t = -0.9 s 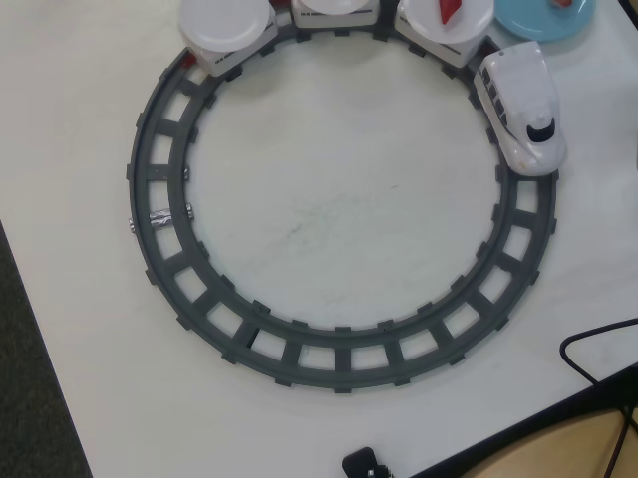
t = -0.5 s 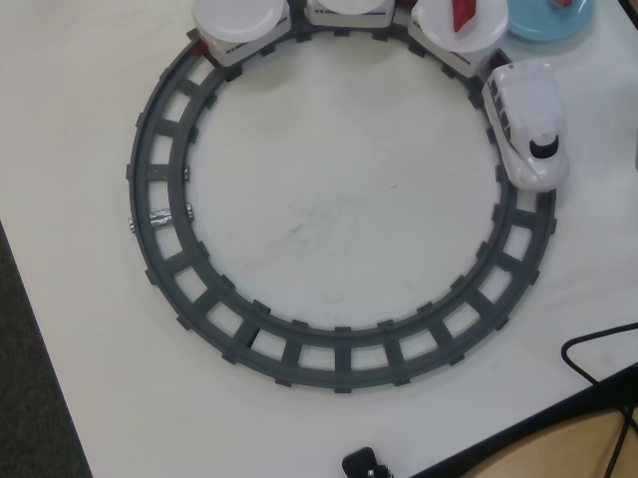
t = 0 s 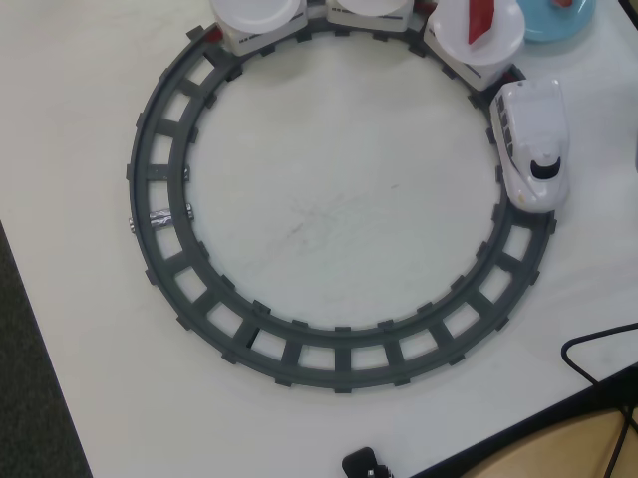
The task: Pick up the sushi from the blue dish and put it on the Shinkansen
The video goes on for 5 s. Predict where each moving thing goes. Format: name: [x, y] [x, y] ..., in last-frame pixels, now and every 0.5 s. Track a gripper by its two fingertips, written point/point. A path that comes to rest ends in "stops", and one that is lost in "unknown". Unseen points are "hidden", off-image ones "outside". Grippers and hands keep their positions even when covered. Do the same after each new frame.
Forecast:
red and white octopus sushi: [561, 2] [561, 2] [561, 2] [561, 2] hidden hidden hidden hidden hidden hidden [495, 17]
white toy Shinkansen locomotive: [532, 145] [535, 165] [536, 185] [533, 204] [527, 223] [520, 242] [513, 260] [501, 279] [488, 295] [472, 310] [454, 323]
white train car with plate: [477, 35] [491, 47] [504, 62] [516, 78] [525, 96] [532, 114] [539, 133] [543, 154] [543, 175] [541, 196] [537, 216]
white train car with plate: [371, 4] [390, 6] [410, 9] [428, 13] [444, 19] [461, 28] [477, 36] [493, 50] [507, 66] [519, 84] [527, 103]
white train car with plate: [258, 9] [278, 5] [299, 4] [318, 3] [337, 3] [356, 4] [375, 4] [395, 6] [414, 9] [434, 13] [451, 20]
red tuna sushi: [480, 16] [495, 29] [509, 45] [522, 62] [531, 80] [538, 99] [546, 119] [550, 141] [552, 161] [550, 183] [546, 205]
yellow egg sushi: hidden hidden [442, 1] [458, 3] [473, 11] [487, 22] [502, 33] [517, 50] [529, 67] [539, 87] [545, 106]

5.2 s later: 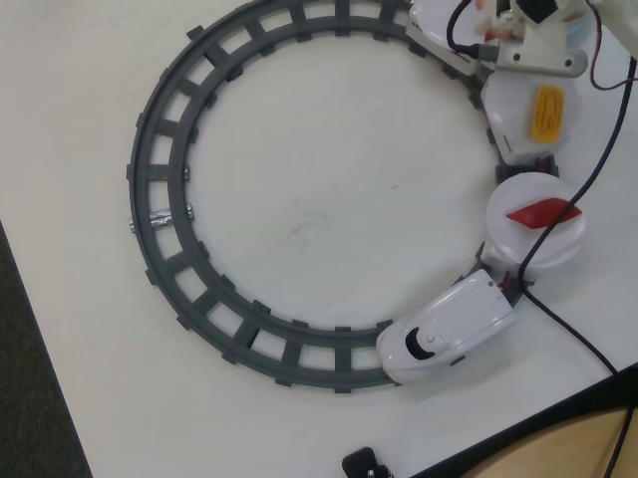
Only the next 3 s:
red and white octopus sushi: [495, 17] [495, 18] [502, 31] [507, 43] [520, 60] [530, 78] [539, 98]
white toy Shinkansen locomotive: [447, 328] [427, 337] [404, 345] [384, 350] [360, 354] [337, 356] [314, 355]
white train car with plate: [535, 224] [526, 243] [516, 261] [504, 278] [490, 294] [475, 309] [455, 322]
white train car with plate: [530, 111] [538, 128] [542, 147] [543, 165] [543, 185] [539, 205] [534, 224]
white train car with plate: [458, 23] [473, 32] [488, 44] [500, 57] [512, 73] [523, 91] [532, 111]
red tuna sushi: [544, 213] [536, 234] [526, 253] [515, 272] [501, 290] [485, 306] [467, 320]
yellow egg sushi: [547, 114] [552, 134] [554, 156] [553, 175] [550, 196] [544, 218] [536, 238]
white robot gripper: [482, 27]/[501, 9] [481, 28]/[501, 10] [478, 41]/[504, 21] [462, 51]/[508, 27] outside outside outside

